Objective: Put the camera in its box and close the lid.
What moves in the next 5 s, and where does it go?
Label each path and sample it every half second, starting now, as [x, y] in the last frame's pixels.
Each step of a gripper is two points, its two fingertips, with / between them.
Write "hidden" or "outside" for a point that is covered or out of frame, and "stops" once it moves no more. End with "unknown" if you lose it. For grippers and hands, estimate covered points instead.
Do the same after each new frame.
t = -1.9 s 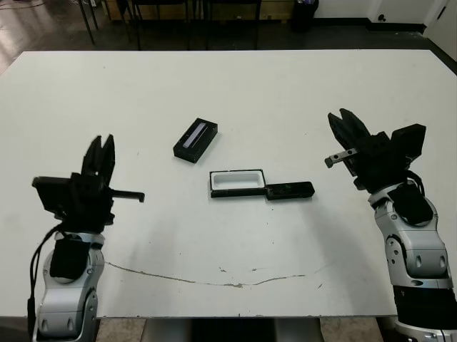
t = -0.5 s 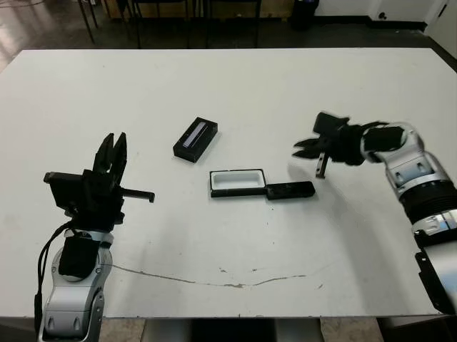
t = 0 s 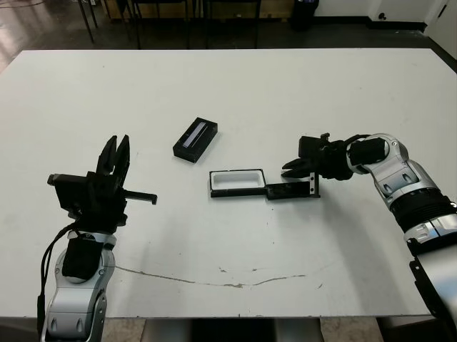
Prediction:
slim black camera: [290, 190] [291, 194] [290, 201] stops
right gripper: [281, 175]/[282, 167] [297, 188]/[297, 180] [300, 198]/[298, 190] [301, 192]/[303, 177] [302, 185]/[308, 164] [298, 196]/[311, 160] [291, 222]/[310, 170] [287, 227]/[310, 179] [282, 227]/[306, 186] [279, 223]/[300, 189] [277, 220]/[296, 189]

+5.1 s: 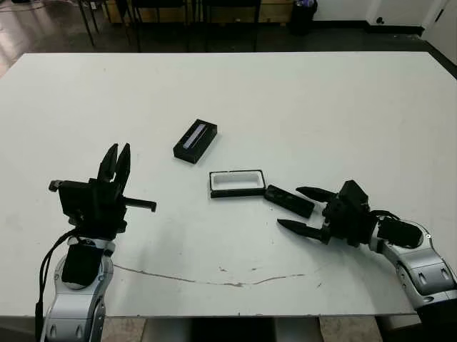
slim black camera: [290, 201] [288, 202] [288, 203] [288, 203] [288, 203] [287, 203] [289, 202] [294, 199] [303, 167] [282, 157] [260, 167]
right gripper: [277, 220]/[296, 189] [277, 218]/[296, 189] [277, 220]/[295, 190] [276, 221]/[293, 191] [278, 214]/[297, 189] [280, 212]/[294, 192] [283, 209]/[294, 192] [288, 206]/[299, 189] [300, 175]/[308, 157] [279, 164]/[282, 144] [258, 175]/[258, 153]

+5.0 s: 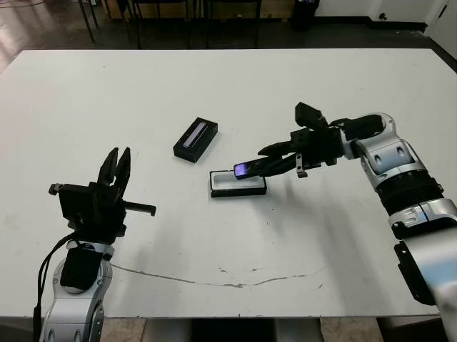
slim black camera: [260, 167] [258, 174] [256, 177] [242, 178] [237, 179] stops
left gripper: [117, 148]/[129, 147] [118, 148]/[129, 148] [119, 149]/[130, 148] [120, 150]/[131, 150] [119, 151]/[131, 150] [117, 151]/[129, 150] [116, 151]/[128, 150] [114, 115]/[129, 118] [144, 75]/[181, 105] [156, 112]/[198, 139] [162, 133]/[204, 149]
right gripper: [258, 175]/[258, 153] [258, 181]/[256, 160] [253, 185]/[251, 164] [241, 187]/[239, 166] [232, 189]/[230, 164] [235, 175]/[240, 143] [252, 140]/[279, 105] [279, 139]/[301, 116] [292, 138]/[300, 130] [291, 144]/[298, 136] [287, 146]/[294, 138]

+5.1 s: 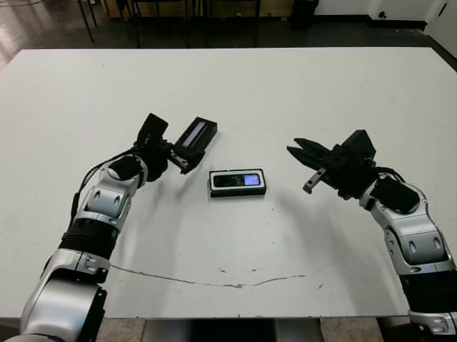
black box lid with pale stripe: [196, 140] [196, 140] [196, 140] [196, 140] [199, 140] [195, 134] [196, 125] [205, 122] [218, 141] [228, 163] [226, 167]
left gripper: [163, 137]/[205, 151] [166, 141]/[208, 155] [170, 145]/[211, 160] [169, 146]/[211, 160] [181, 148]/[208, 154] [178, 144]/[207, 147] [176, 135]/[205, 142] [180, 130]/[207, 142] [190, 144]/[212, 161] [201, 160]/[218, 184] [201, 164]/[218, 188]
right gripper: [286, 147]/[293, 139] [286, 148]/[293, 140] [286, 150]/[293, 142] [286, 152]/[293, 145] [286, 156]/[293, 148] [286, 158]/[293, 150] [288, 158]/[295, 151] [291, 158]/[298, 150] [301, 152]/[307, 145] [322, 138]/[330, 134] [327, 133]/[334, 129]

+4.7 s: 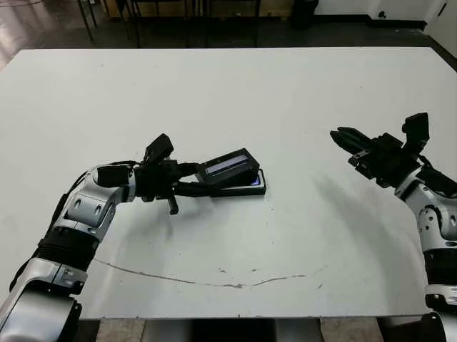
black box lid with pale stripe: [227, 170] [226, 165] [236, 172] [233, 171] [230, 170] [230, 171] [236, 174] [242, 180] [244, 180] [241, 180] [238, 180]
left gripper: [201, 165]/[219, 190] [200, 163]/[217, 187] [208, 167]/[221, 197] [205, 169]/[216, 199] [202, 171]/[211, 201] [203, 171]/[209, 202] [208, 172]/[212, 201] [213, 178]/[216, 199] [216, 179]/[219, 199] [213, 192]/[215, 211] [163, 185]/[160, 232]
right gripper: [330, 132]/[337, 128] [325, 133]/[332, 129] [323, 136]/[331, 132] [322, 139]/[330, 135] [322, 142]/[329, 137] [322, 143]/[329, 139] [323, 144]/[330, 139] [325, 146]/[332, 141] [324, 148]/[331, 143] [321, 149]/[328, 145] [319, 146]/[326, 142]

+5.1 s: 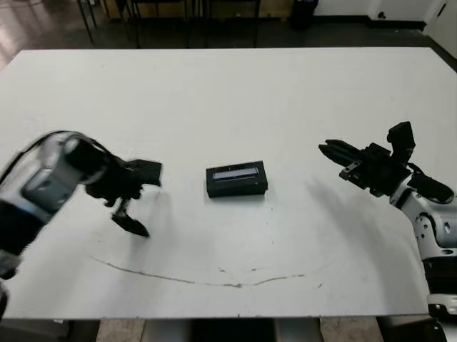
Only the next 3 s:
left gripper: [154, 184]/[149, 237] [171, 112]/[191, 136] [233, 128]/[248, 135] [244, 169]/[257, 175] [239, 180]/[253, 187] [150, 129]/[167, 132] [97, 98]/[116, 100]
right gripper: [318, 145]/[326, 141] [316, 142]/[322, 138] [313, 142]/[320, 137] [311, 145]/[318, 140] [311, 145]/[318, 140] [312, 130]/[322, 126] [313, 122]/[324, 118]

